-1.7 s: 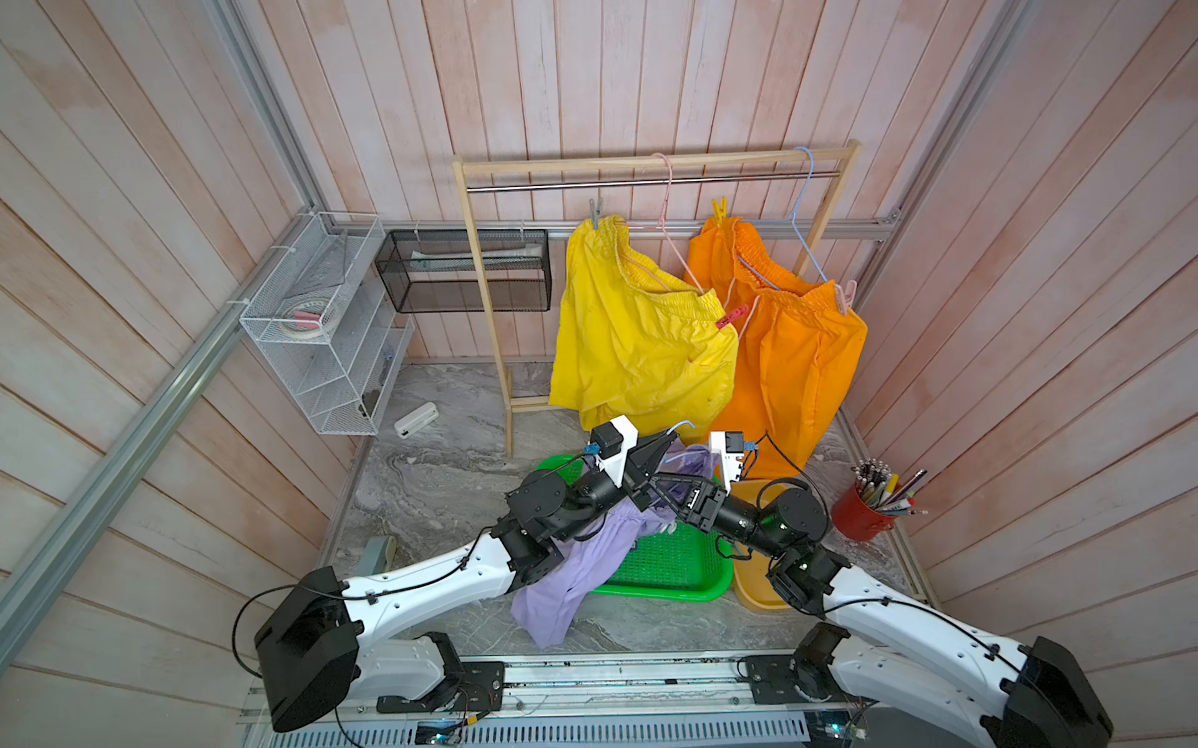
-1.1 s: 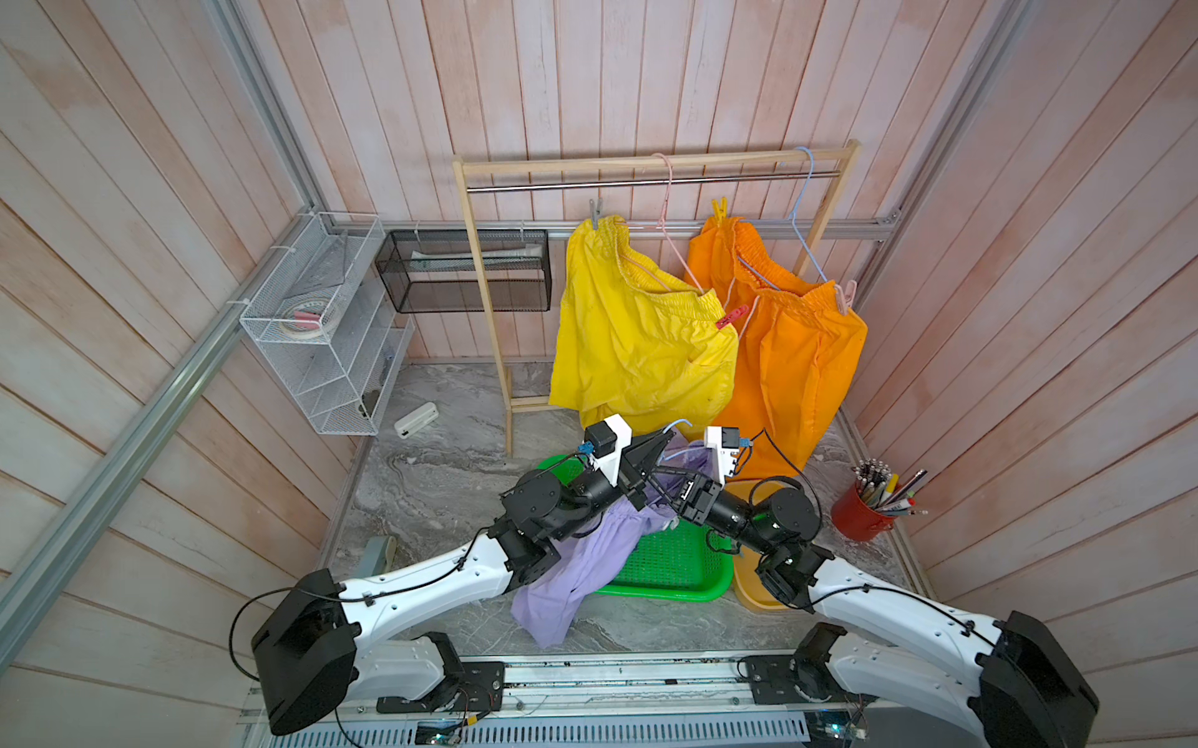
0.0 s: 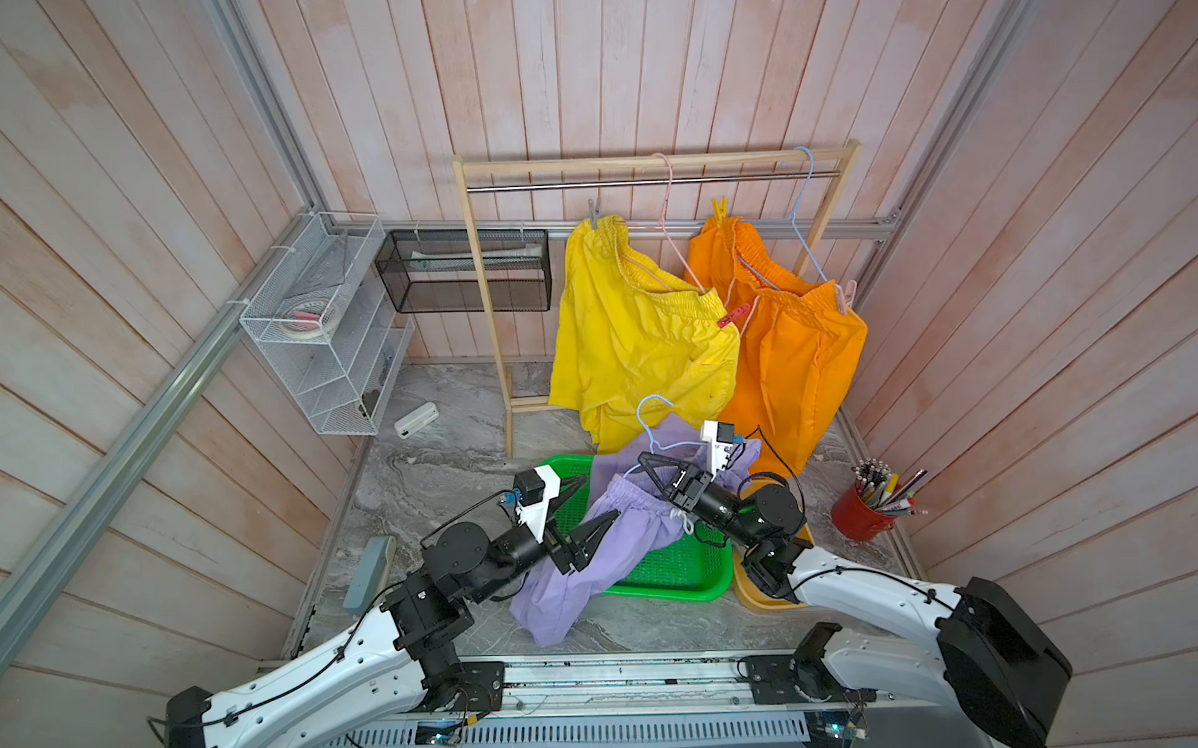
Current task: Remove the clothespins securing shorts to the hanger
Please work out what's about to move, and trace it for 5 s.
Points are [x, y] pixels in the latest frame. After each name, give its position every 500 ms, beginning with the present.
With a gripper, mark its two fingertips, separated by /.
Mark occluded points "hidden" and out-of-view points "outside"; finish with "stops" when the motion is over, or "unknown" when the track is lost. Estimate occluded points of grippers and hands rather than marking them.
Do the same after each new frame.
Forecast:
purple shorts: [620, 518] [622, 516] [624, 515] [626, 516] [629, 516] [637, 511] [646, 503] [647, 503] [632, 511] [617, 515] [610, 514]
light blue wire hanger: [663, 454] [673, 440] [682, 429] [687, 439] [693, 450] [709, 442] [724, 428] [726, 428] [722, 439] [722, 450] [728, 454]
robot's left gripper: [586, 479]/[616, 512] [578, 510]/[598, 527] [577, 520]/[579, 522] [569, 523]/[571, 524] [569, 525]/[571, 526] [555, 514]/[566, 524] [568, 506]/[588, 522] [580, 504]/[581, 504] [528, 481]/[529, 481] [487, 476]/[488, 476] [474, 470]/[475, 470]
robot's right gripper: [641, 456]/[641, 456] [650, 431]/[650, 431] [655, 427]/[654, 427] [663, 439]/[662, 439] [673, 451]/[673, 451] [710, 421]/[710, 421] [713, 418]/[712, 418] [715, 417]/[714, 417] [716, 427]/[716, 427] [724, 440]/[723, 440] [735, 442]/[734, 442]

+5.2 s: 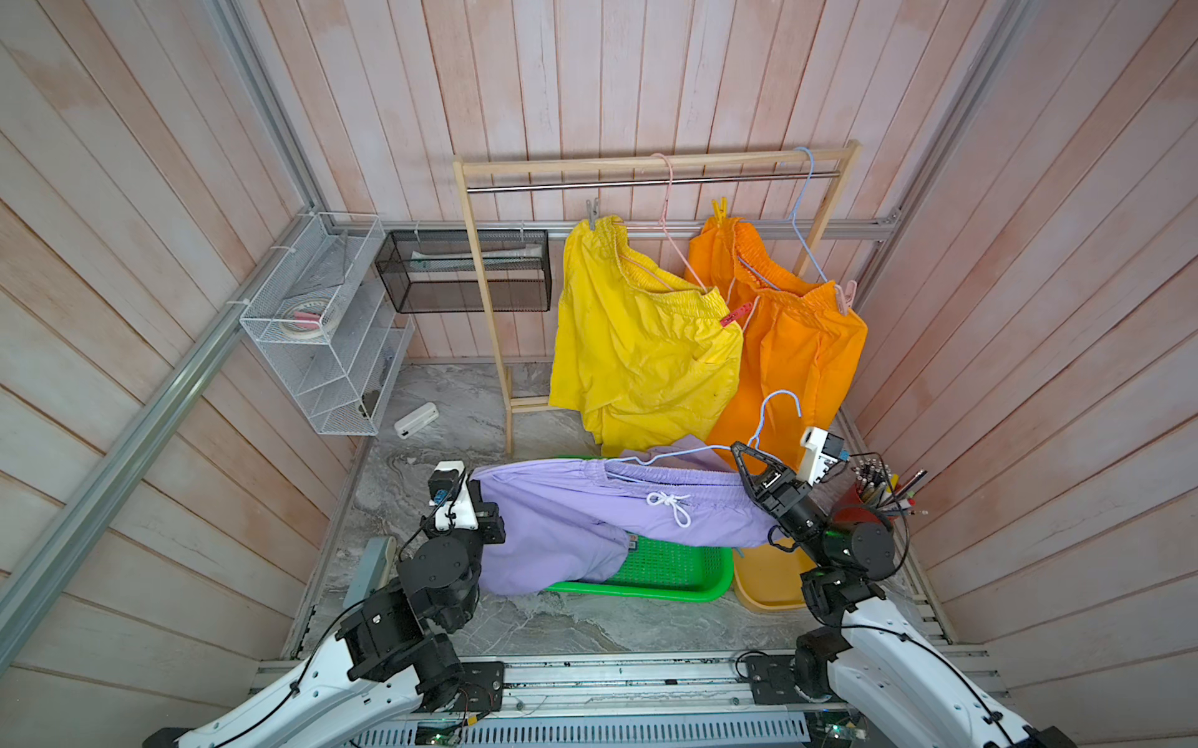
purple shorts: [610, 514] [622, 512] [627, 499] [644, 511] [651, 518] stops
light blue wire hanger: [730, 454] [732, 447] [715, 428] [706, 435] [702, 440] [706, 439] [704, 432] [704, 432] [697, 437] [690, 441] [663, 427]
robot's left gripper: [472, 471]/[473, 471] [491, 473]/[492, 473] [520, 458]/[520, 458] [557, 472]/[589, 478] [544, 476]/[592, 498] [569, 488]/[611, 520] [564, 468]/[604, 505] [570, 450]/[604, 481] [599, 444]/[607, 453] [603, 456]/[604, 457] [572, 458]/[573, 459]
robot's right gripper: [736, 444]/[736, 444] [740, 432]/[739, 432] [710, 411]/[709, 411] [709, 410]/[708, 410] [707, 422]/[706, 422] [711, 420]/[711, 419] [709, 413]/[709, 413] [709, 413]/[708, 413] [703, 420]/[703, 420] [700, 423]/[699, 423] [712, 433]/[710, 432]

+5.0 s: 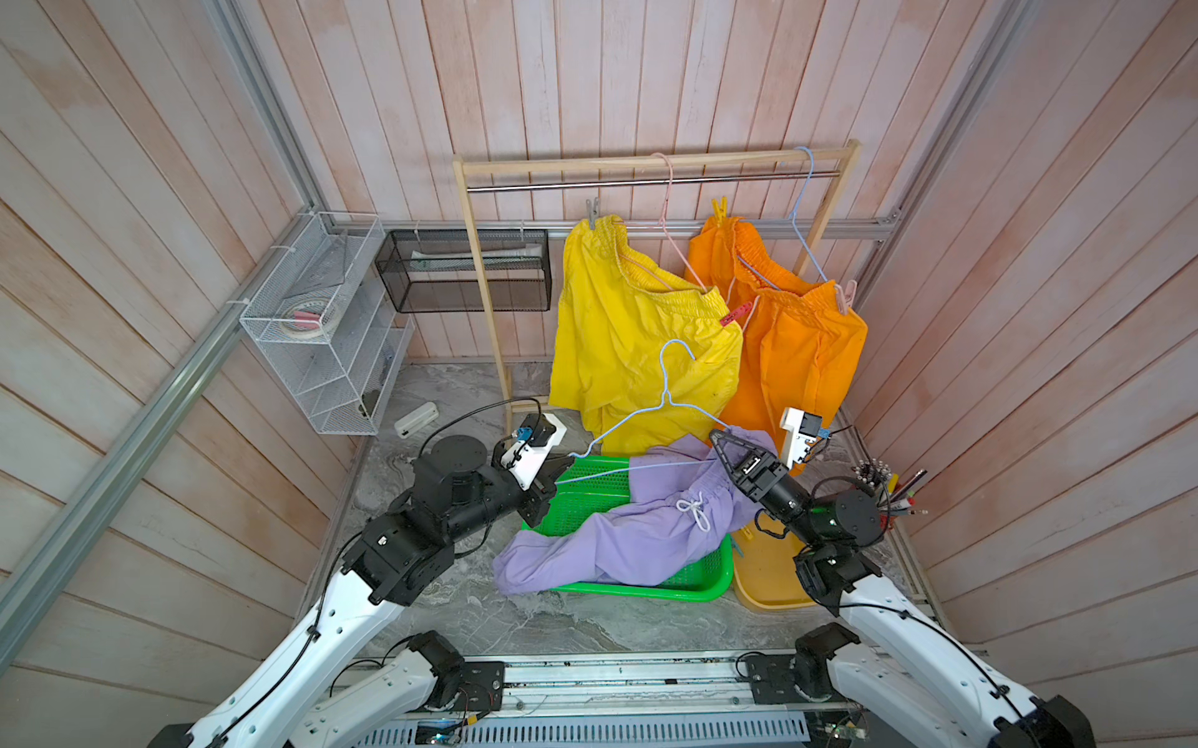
light blue wire hanger: [661, 426] [636, 426] [608, 389] [580, 353] [528, 291] [533, 239] [537, 225] [525, 222] [519, 221] [508, 221] [489, 222]
robot's left gripper: [570, 458]/[571, 460] [547, 469]/[549, 470] [518, 472]/[520, 473] [499, 439]/[501, 440] [459, 383]/[462, 384] [484, 333]/[487, 333] [496, 304]/[498, 305] [482, 292]/[484, 293] [466, 292]/[468, 292] [464, 301]/[466, 302] [446, 309]/[448, 309]
robot's right gripper: [714, 433]/[712, 432] [739, 423]/[752, 427] [735, 441]/[758, 451] [737, 456]/[761, 468] [735, 456]/[759, 467] stops

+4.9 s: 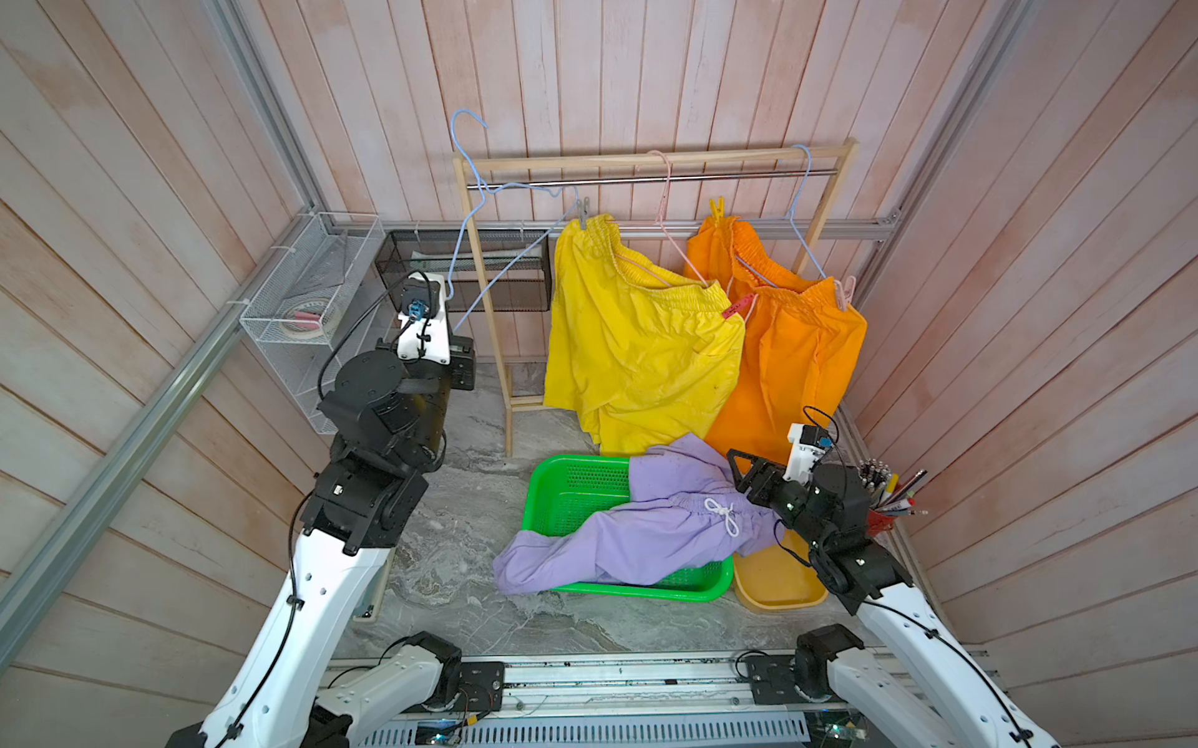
purple shorts: [651, 524] [651, 524] [651, 524] [651, 524] [651, 524] [651, 524] [651, 521] [639, 518] [610, 518] [590, 516] [590, 522]
light blue wire hanger: [489, 221] [492, 227] [500, 240] [499, 249] [509, 252] [514, 252] [511, 252] stops
robot's left gripper: [442, 306]/[444, 306] [457, 311]/[460, 312] [477, 310]/[479, 310] [465, 352]/[506, 359] [511, 410]/[564, 424] [598, 475]/[643, 495] [606, 492]/[648, 508] [603, 489]/[646, 504] [544, 474]/[589, 478] [534, 478]/[579, 480] [530, 479]/[576, 481]
robot's right gripper: [730, 452]/[753, 460] [729, 453]/[751, 461] [728, 454]/[751, 462] [735, 458]/[759, 469] [740, 479]/[769, 498] [737, 499]/[763, 519] [751, 503]/[752, 504] [727, 444]/[730, 446] [611, 452]/[615, 451] [549, 480]/[554, 478] [599, 458]/[603, 457]

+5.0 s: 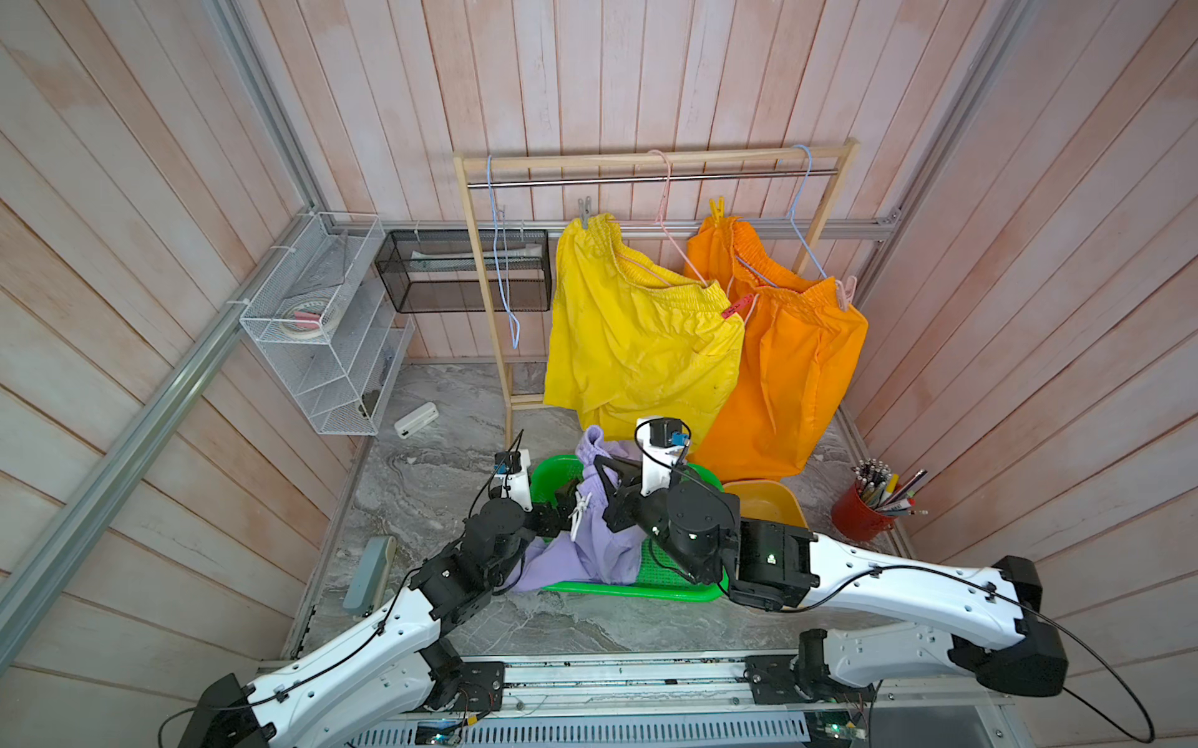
purple shorts: [590, 522] [610, 524] stops
yellow shorts: [636, 338] [636, 338] [636, 338] [636, 338] [636, 338] [636, 338] [636, 338] [636, 338] [641, 342] [648, 347] [656, 353]
red clothespin: [737, 307] [737, 307] [737, 307] [737, 307] [737, 307] [737, 307] [737, 307] [737, 307] [738, 299] [739, 286] [739, 273]
grey clothespin: [584, 213] [584, 213] [584, 213] [584, 213] [584, 213] [584, 213] [584, 213] [584, 213] [581, 221] [577, 234] [573, 247]
robot's left gripper: [530, 479]/[576, 481] [535, 482]/[580, 484] [546, 483]/[591, 487] [547, 475]/[593, 478] [544, 475]/[590, 477] [553, 477]/[598, 481] [556, 479]/[601, 486] [557, 477]/[602, 485] [566, 471]/[611, 481] stops
robot's right gripper: [599, 458]/[603, 457] [662, 485]/[666, 486] [650, 495]/[654, 496] [657, 467]/[682, 474] [720, 406]/[747, 413] [735, 356]/[765, 356] [752, 322]/[777, 317] [723, 325]/[741, 318] [716, 314]/[723, 310] [712, 311]/[719, 307] [723, 289]/[730, 284]

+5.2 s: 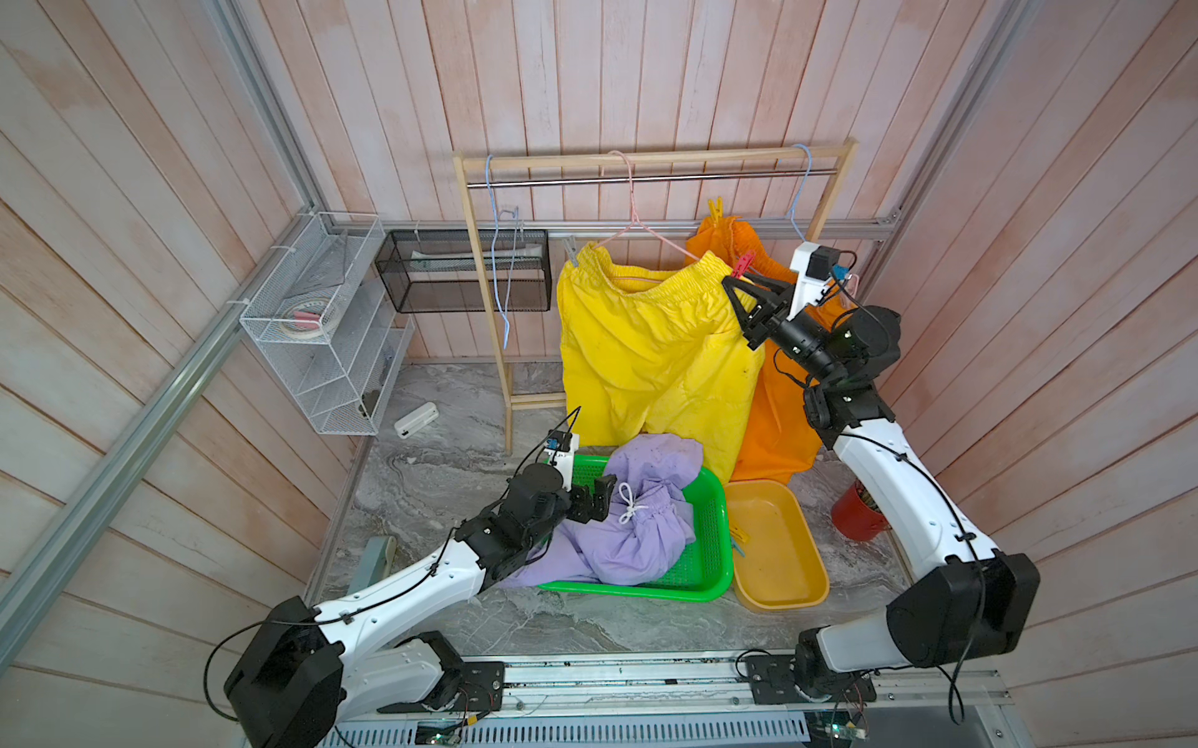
yellow shorts: [659, 355] [671, 351] [666, 347] [665, 353] [668, 357] [638, 345] [636, 344] [633, 338] [629, 330] [628, 319] [635, 322]
red clothespin: [739, 267] [752, 233] [748, 220] [756, 252] [748, 289] [708, 320] [702, 323] [703, 327] [700, 328] [705, 331] [716, 342]
grey clothespin: [571, 252] [576, 268] [569, 274] [578, 265] [598, 245] [588, 219] [590, 213] [595, 201] [588, 192] [591, 171] [601, 175]
robot's right gripper: [724, 279]/[730, 273] [737, 244]/[745, 238] [728, 235]/[735, 230] [733, 266]/[740, 261] [743, 284]/[760, 276] [734, 237]/[756, 231] [648, 240]/[671, 235] [650, 267]/[661, 265] [642, 264]/[644, 264] [656, 239]/[659, 238] [669, 258]/[671, 257]

